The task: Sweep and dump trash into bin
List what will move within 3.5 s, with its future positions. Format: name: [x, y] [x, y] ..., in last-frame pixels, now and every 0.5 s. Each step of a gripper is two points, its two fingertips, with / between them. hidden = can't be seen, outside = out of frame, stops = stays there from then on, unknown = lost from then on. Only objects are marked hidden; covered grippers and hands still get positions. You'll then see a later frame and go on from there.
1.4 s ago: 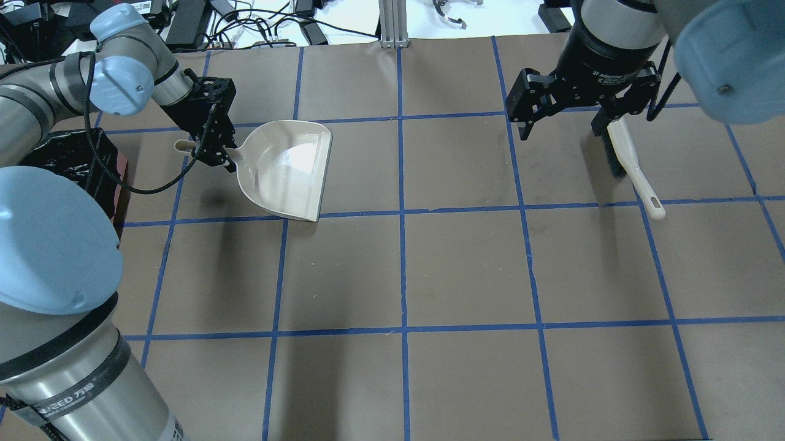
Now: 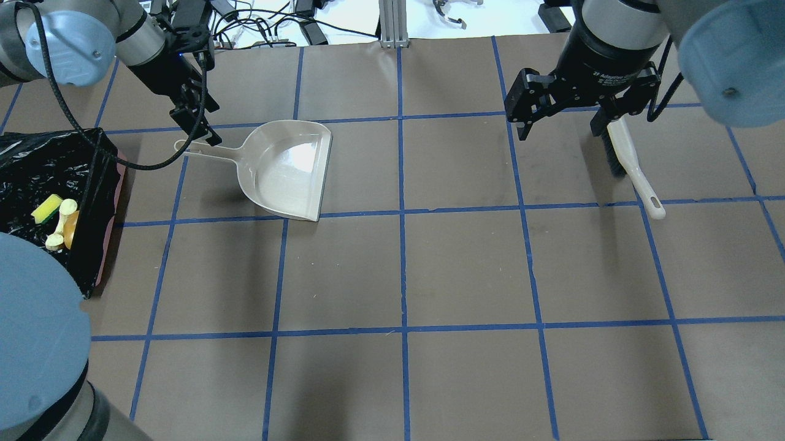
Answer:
robot's left gripper: [218, 115]/[219, 146] [193, 91]/[217, 115] [191, 86]/[237, 92] [188, 90]/[246, 88] [199, 103]/[259, 102] [182, 108]/[244, 108] [180, 111]/[242, 110] [185, 114]/[246, 112]

